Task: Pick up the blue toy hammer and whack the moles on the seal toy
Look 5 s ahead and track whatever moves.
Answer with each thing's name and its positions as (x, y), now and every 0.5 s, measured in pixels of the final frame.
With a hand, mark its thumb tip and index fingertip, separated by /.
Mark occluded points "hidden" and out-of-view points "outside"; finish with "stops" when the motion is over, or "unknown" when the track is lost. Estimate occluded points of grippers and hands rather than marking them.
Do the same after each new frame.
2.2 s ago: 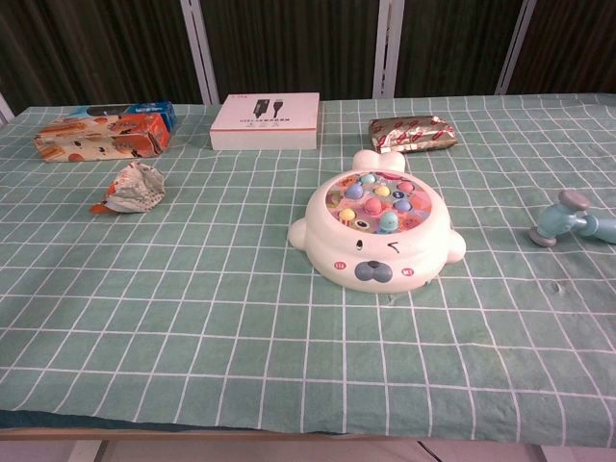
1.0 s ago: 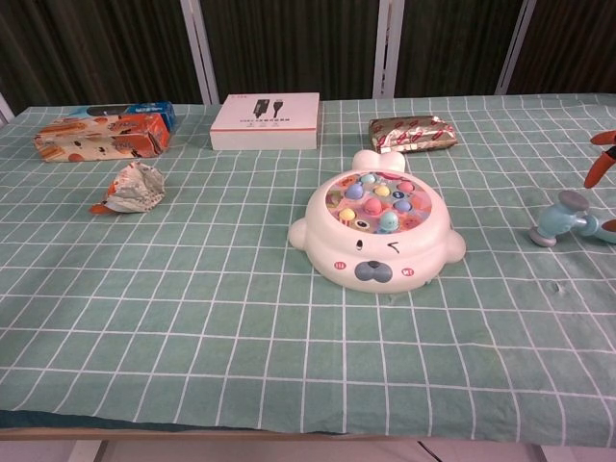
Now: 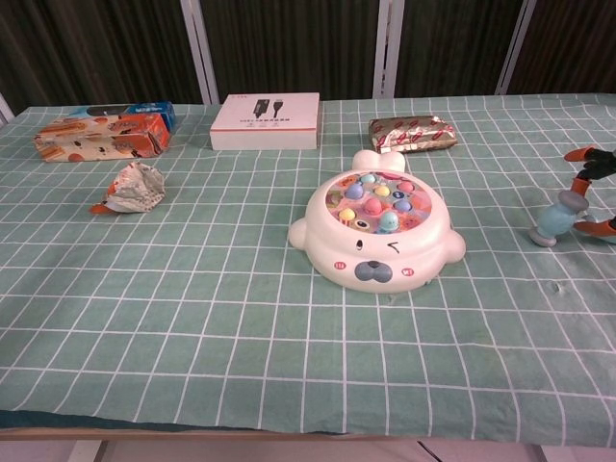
blue toy hammer: (583, 222) (583, 222) (582, 222) (583, 222) (583, 220) (583, 220) (583, 220) (583, 220) (583, 220) (583, 220) (583, 193)
five-fingered robot hand: (574, 225)/(564, 158) (573, 224)/(564, 160) (572, 224)/(563, 161) (574, 223)/(566, 161) (576, 222)/(568, 160) (576, 222)/(567, 170) (576, 223)/(569, 192) (577, 224)/(579, 208) (577, 224)/(579, 209) (577, 225)/(579, 208) (577, 200)/(580, 183)

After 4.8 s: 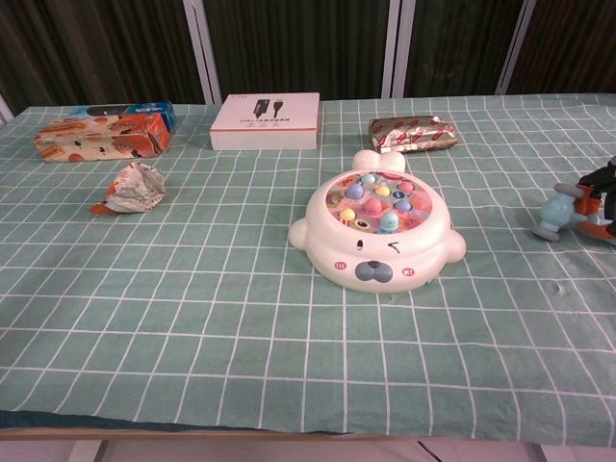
blue toy hammer: (583, 218) (582, 154) (517, 121) (431, 156) (422, 173) (413, 180) (411, 179) (399, 160) (400, 163) (400, 148) (386, 146)
five-fingered robot hand: (577, 225)/(579, 208) (577, 163)/(582, 145) (510, 127)/(510, 110) (424, 164)/(420, 147) (415, 180)/(410, 164) (408, 187)/(402, 171) (409, 186)/(404, 170) (396, 167)/(392, 151) (397, 170)/(393, 154) (395, 156)/(392, 139) (382, 155)/(380, 138)

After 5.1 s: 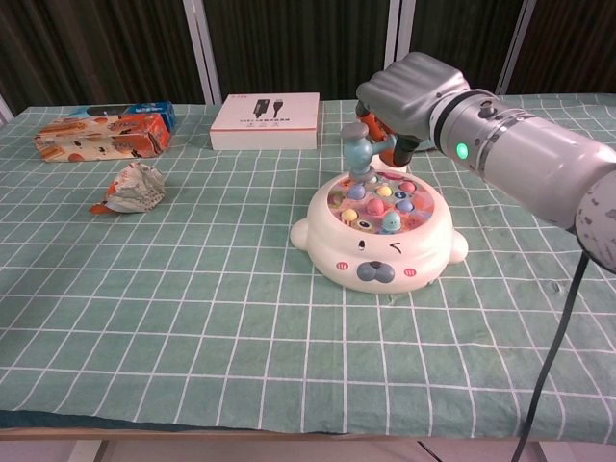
blue toy hammer: (384, 146) (386, 155) (389, 159) (411, 140) (486, 133) (568, 184) (568, 208) (571, 213) (576, 216) (584, 218) (584, 215)
five-fingered robot hand: (380, 155)/(378, 139) (386, 164)/(383, 149) (388, 168)/(386, 153) (406, 148)/(404, 131) (480, 144)/(479, 126) (559, 194)/(560, 177) (555, 218)/(557, 202) (559, 222)/(561, 205) (565, 227)/(569, 206) (572, 230)/(571, 203) (574, 226)/(571, 198)

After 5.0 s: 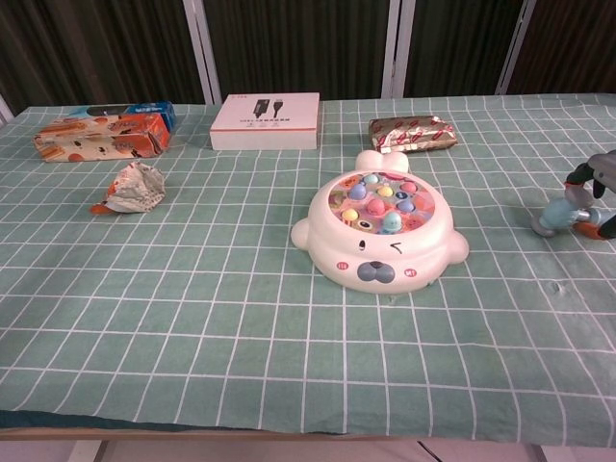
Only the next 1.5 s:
five-fingered robot hand: (574, 225)/(571, 197) (578, 222)/(570, 189) (589, 221)/(576, 184) (606, 220)/(587, 179)

